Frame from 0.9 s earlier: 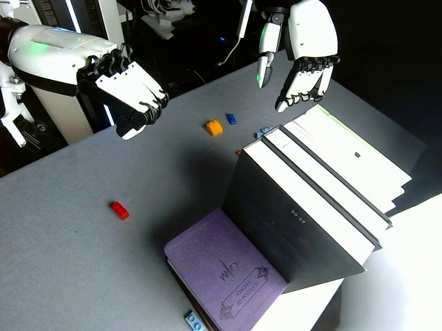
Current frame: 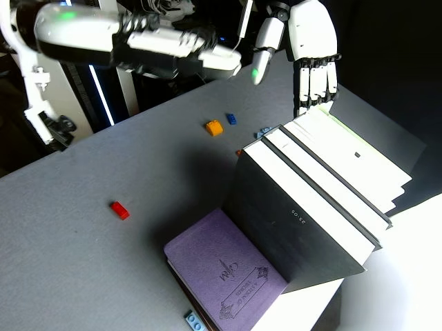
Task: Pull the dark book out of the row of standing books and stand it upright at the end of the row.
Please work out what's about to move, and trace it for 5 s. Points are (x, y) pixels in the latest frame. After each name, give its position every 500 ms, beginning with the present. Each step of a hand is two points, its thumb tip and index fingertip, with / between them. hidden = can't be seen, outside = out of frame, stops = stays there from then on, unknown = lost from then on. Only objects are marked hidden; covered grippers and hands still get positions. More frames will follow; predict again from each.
dark hardcover book marked 25-04: (297, 203) (297, 203) (297, 203) (297, 203) (294, 196) (287, 185) (274, 165) (258, 145) (253, 141) (250, 143) (243, 150)
left robot hand: (168, 72)/(237, 68) (204, 70)/(256, 83) (231, 84)/(279, 118) (238, 97)/(286, 135) (227, 98)/(275, 133) (209, 90)/(258, 123) (196, 79)/(242, 103) (178, 69)/(220, 91) (171, 70)/(211, 94) (168, 76)/(208, 100) (166, 97)/(211, 112)

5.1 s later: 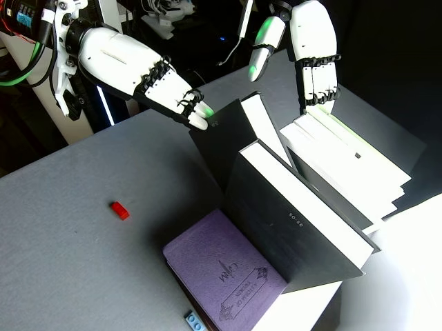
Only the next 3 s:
dark hardcover book marked 25-04: (242, 152) (237, 162) (233, 170) (232, 172) stops
left robot hand: (166, 101)/(211, 114) (167, 117)/(206, 132) (167, 125)/(202, 142) (162, 120)/(199, 139) (156, 113)/(194, 134) (142, 104)/(173, 127) (131, 107)/(126, 142)
right robot hand: (251, 80)/(305, 120) (251, 80)/(305, 120) (251, 80)/(305, 120) (251, 80)/(305, 120) (251, 80)/(305, 120) (252, 81)/(302, 119) (258, 84)/(285, 111)

